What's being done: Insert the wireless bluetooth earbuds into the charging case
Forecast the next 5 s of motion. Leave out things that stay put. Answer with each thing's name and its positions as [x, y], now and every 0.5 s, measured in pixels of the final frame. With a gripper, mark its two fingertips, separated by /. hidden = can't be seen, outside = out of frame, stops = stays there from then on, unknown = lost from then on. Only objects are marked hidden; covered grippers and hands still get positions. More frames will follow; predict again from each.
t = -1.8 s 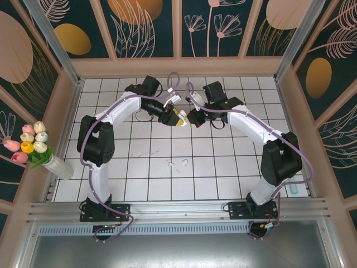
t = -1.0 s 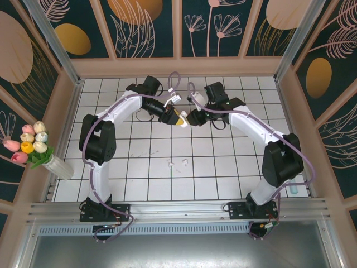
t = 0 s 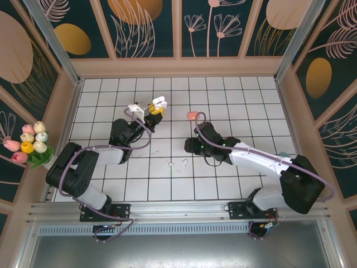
white charging case: [160, 103] [153, 103] [148, 99] [147, 99] [146, 99] [146, 98] [147, 97] [152, 98] [166, 102] [169, 95] [171, 92]
white earbud: [171, 165] [171, 165] hidden hidden hidden hidden hidden hidden hidden [173, 92] hidden
robot's left gripper: [160, 105]/[163, 108] [154, 105]/[158, 107] [148, 102]/[152, 103] [147, 101]/[151, 103] [147, 101]/[151, 103] [147, 101]/[151, 103] [146, 100]/[150, 101] [152, 101]/[156, 104] [166, 103]/[169, 107] [170, 94]/[173, 98] [172, 94]/[175, 97]
robot's right gripper: [188, 145]/[197, 147] [170, 152]/[179, 153] [169, 161]/[178, 162] [167, 161]/[177, 163] [168, 163]/[176, 164] [170, 163]/[175, 164] [174, 152]/[179, 153] [188, 120]/[192, 122] [187, 90]/[191, 91] [179, 90]/[183, 89] [172, 90]/[175, 89]

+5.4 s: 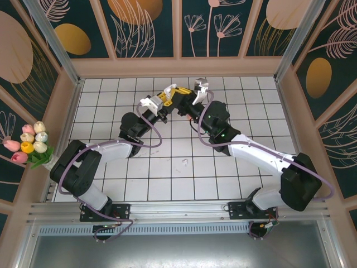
white charging case: [171, 90] [171, 91] [170, 90] [170, 90] [171, 92] [170, 91] [167, 91] [159, 92] [152, 93] stops
white earbud: hidden hidden hidden hidden hidden hidden [166, 95] [159, 97] [151, 97] stops
robot's left gripper: [171, 94]/[175, 97] [171, 94]/[175, 97] [171, 93]/[174, 96] [171, 93]/[174, 97] [171, 94]/[175, 98] [171, 95]/[175, 98] [167, 93]/[171, 96] [160, 95]/[164, 98] [151, 95]/[156, 97] stops
robot's right gripper: [173, 90]/[176, 89] [171, 91]/[173, 90] [171, 89]/[174, 88] [170, 89]/[173, 89] [170, 93]/[174, 92] [168, 93]/[176, 91] [196, 96]/[204, 97] [191, 149]/[201, 153] [178, 155]/[190, 155] [181, 159]/[191, 158] [180, 159]/[189, 159]

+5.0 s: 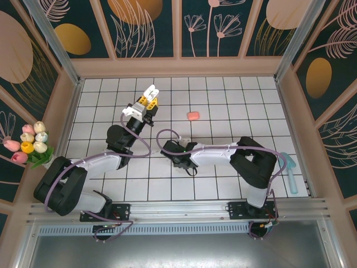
white charging case: [151, 93] [152, 93] [153, 94] [154, 94] [156, 95] [164, 93] [169, 89] [171, 88] stops
white earbud: [151, 98] [151, 98] [152, 98] [153, 99] [155, 99] [162, 97] [167, 93] [169, 92] stops
robot's left gripper: [151, 95]/[155, 98] [152, 96]/[156, 98] [152, 96]/[156, 98] [152, 96]/[156, 98] [156, 98]/[160, 101] [164, 96]/[168, 99] [169, 90]/[172, 94] [170, 90]/[173, 93] stops
robot's right gripper: [180, 160]/[189, 159] [181, 160]/[189, 160] [184, 160]/[190, 160] [186, 156]/[191, 156] [194, 114]/[199, 114] [192, 79]/[198, 78] [184, 70]/[189, 69] [182, 69]/[186, 68] [178, 72]/[182, 71] [176, 77]/[180, 75] [175, 79]/[179, 78]

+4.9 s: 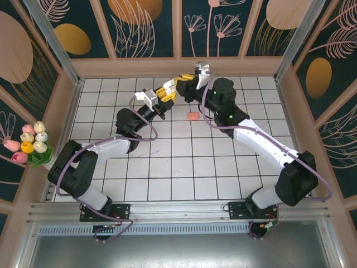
white charging case: [171, 87] [171, 87] [170, 87] [171, 88] [171, 88] [171, 87] [171, 87] [171, 87] [170, 87] [167, 89] [148, 75]
white earbud: [169, 91] [169, 91] [168, 90] [170, 92] [170, 92] [169, 91] [169, 91] [169, 91] [169, 90] [165, 92] [147, 79]
white earbud: [173, 85] [173, 85] hidden hidden hidden hidden hidden hidden [172, 118] hidden hidden
robot's left gripper: [171, 89]/[174, 92] [171, 89]/[174, 92] [171, 89]/[174, 92] [171, 89]/[174, 93] [172, 90]/[175, 93] [171, 89]/[175, 93] [171, 89]/[174, 93] [171, 89]/[175, 93] [171, 89]/[174, 92] [168, 90]/[172, 94] [150, 80]/[154, 82]
robot's right gripper: [176, 79]/[179, 77] [175, 80]/[178, 78] [173, 81]/[177, 79] [174, 84]/[178, 82] [173, 85]/[178, 82] [173, 85]/[180, 82] [173, 85]/[182, 81] [174, 82]/[184, 78] [175, 80]/[184, 77] [183, 81]/[193, 79] [185, 96]/[194, 98]

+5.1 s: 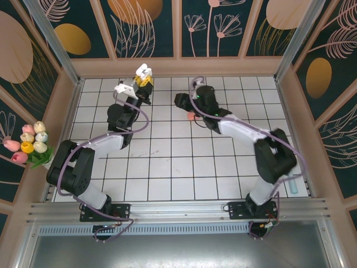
white charging case: [143, 72] [123, 62] [111, 56] [110, 58] [112, 59] [121, 64] [127, 77] [132, 91] [136, 99] hidden hidden
white earbud: [143, 76] [123, 65] [111, 60] [110, 61] [112, 62] hidden hidden hidden hidden hidden hidden
robot's left gripper: [144, 75]/[149, 76] [123, 63]/[127, 63] [111, 60]/[115, 59] [111, 60]/[115, 59] [112, 61]/[116, 60] [122, 66]/[126, 65] [134, 76]/[137, 76] [136, 88]/[139, 87] [137, 90]/[140, 89] [139, 90]/[142, 89] [141, 92]/[144, 91]
robot's right gripper: [177, 97]/[187, 99] [144, 92]/[155, 92] [136, 99]/[147, 98] [132, 102]/[143, 99] [136, 104]/[144, 101] [154, 103]/[163, 102] [175, 100]/[186, 100] [186, 105]/[197, 106] [189, 107]/[200, 109] [193, 108]/[204, 109] [196, 105]/[207, 106]

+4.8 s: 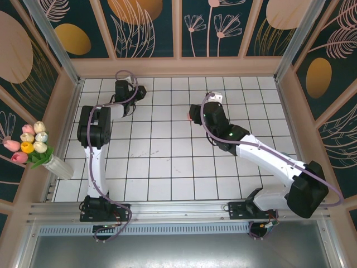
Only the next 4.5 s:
white charging case: hidden hidden hidden [146, 98] hidden hidden hidden hidden [141, 100] [152, 112]
robot's left gripper: [141, 90]/[143, 89] [142, 93]/[144, 92] [143, 95]/[146, 94] [144, 100]/[146, 99] [150, 96]/[152, 95] [137, 88]/[139, 87] [138, 96]/[140, 95] [138, 97]/[140, 96] [139, 102]/[141, 101] [151, 113]/[153, 111]

